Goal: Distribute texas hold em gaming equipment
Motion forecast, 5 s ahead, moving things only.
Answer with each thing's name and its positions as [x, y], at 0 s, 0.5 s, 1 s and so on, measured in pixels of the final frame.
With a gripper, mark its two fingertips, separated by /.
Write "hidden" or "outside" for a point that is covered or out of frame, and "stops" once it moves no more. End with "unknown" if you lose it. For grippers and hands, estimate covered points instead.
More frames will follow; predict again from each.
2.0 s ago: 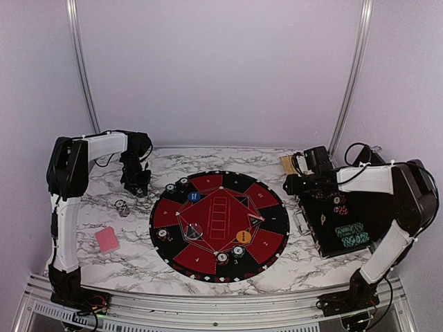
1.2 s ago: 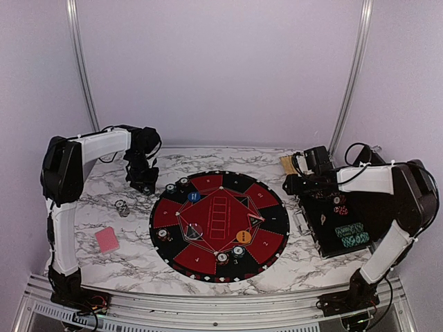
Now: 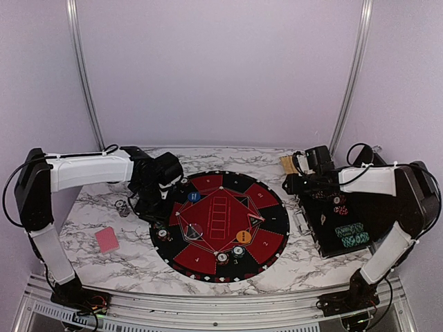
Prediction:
green poker chip stack: [158, 224] [160, 242] [162, 247] stops
left gripper: [151, 223]/[165, 224] [153, 241]/[168, 242] [155, 246]/[170, 247] [156, 248]/[172, 249] [150, 236]/[171, 237] [128, 214]/[150, 213] [112, 205]/[132, 202] [112, 207]/[130, 204] stops

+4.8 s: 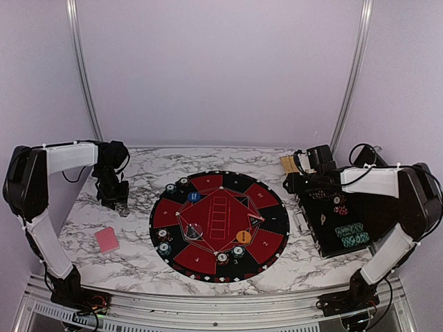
black and white poker chip stack: [120, 205] [120, 205] [120, 205] [120, 205] [120, 205] [120, 205] [119, 205] [120, 202] [122, 195] [140, 190] [164, 193]
left gripper: [113, 209]/[127, 205] [112, 209]/[127, 206] [112, 208]/[128, 205] [113, 207]/[128, 205] [114, 207]/[128, 205] [114, 207]/[126, 205] [114, 207]/[126, 205] [114, 203]/[127, 202] [116, 196]/[129, 195] [134, 191]/[147, 191] [158, 194]/[170, 193]

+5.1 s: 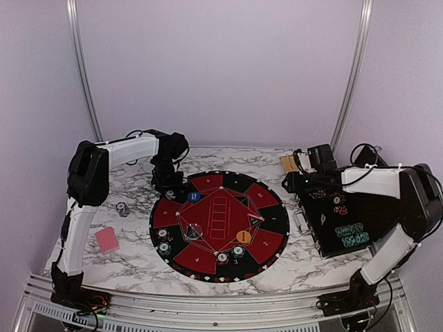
black and white poker chip stack: [170, 194] [177, 197] stops
left gripper: [164, 195]/[176, 194] [171, 198]/[184, 198] [171, 198]/[186, 198] [169, 197]/[186, 197] [143, 201]/[161, 200] [116, 205]/[135, 203] [109, 207]/[129, 205] [112, 209]/[128, 206] stops

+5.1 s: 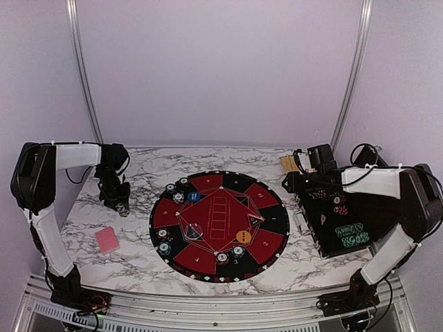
black and white poker chip stack: [121, 207] [126, 206] [141, 206] [162, 209] [183, 224] [205, 244] [225, 263] [237, 269] stops
left gripper: [115, 210]/[127, 207] [119, 208]/[132, 206] [134, 207]/[147, 206] [155, 210]/[169, 210] [176, 224]/[191, 225] [198, 244]/[212, 246] [218, 262]/[233, 265] [229, 268]/[245, 272] [231, 268]/[247, 272] stops

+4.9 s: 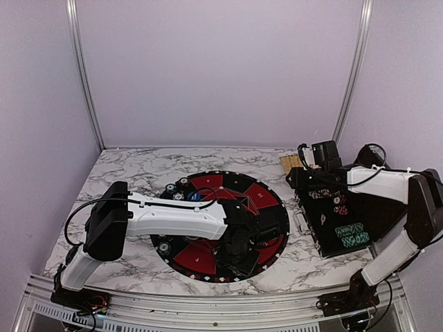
black and white poker chip stack: hidden hidden [124, 212] [124, 212] [124, 212] [124, 212] [124, 212] [124, 212] [124, 212] [129, 212] [144, 211]
left gripper: [229, 268]/[248, 272] [228, 267]/[249, 273] [208, 239]/[230, 245] [146, 210]/[168, 212] [113, 206]/[134, 204] [112, 209]/[131, 207] [115, 212]/[132, 209] [116, 214]/[131, 212] [117, 214]/[130, 212] [122, 214]/[135, 212] [138, 211]/[151, 211]

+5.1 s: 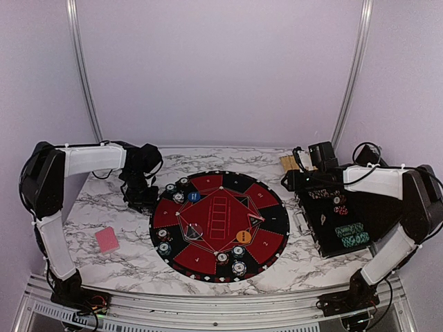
black and white poker chip stack: [147, 210] [169, 215] [177, 229] [180, 239] stops
left gripper: [140, 211]/[153, 210] [163, 214]/[176, 215] [170, 229]/[184, 230] [173, 238]/[187, 240] [173, 241]/[187, 243] [173, 241]/[187, 243] [173, 241]/[187, 243] [172, 241]/[188, 243] [171, 239]/[189, 241] [170, 232]/[189, 235] [169, 223]/[188, 225]

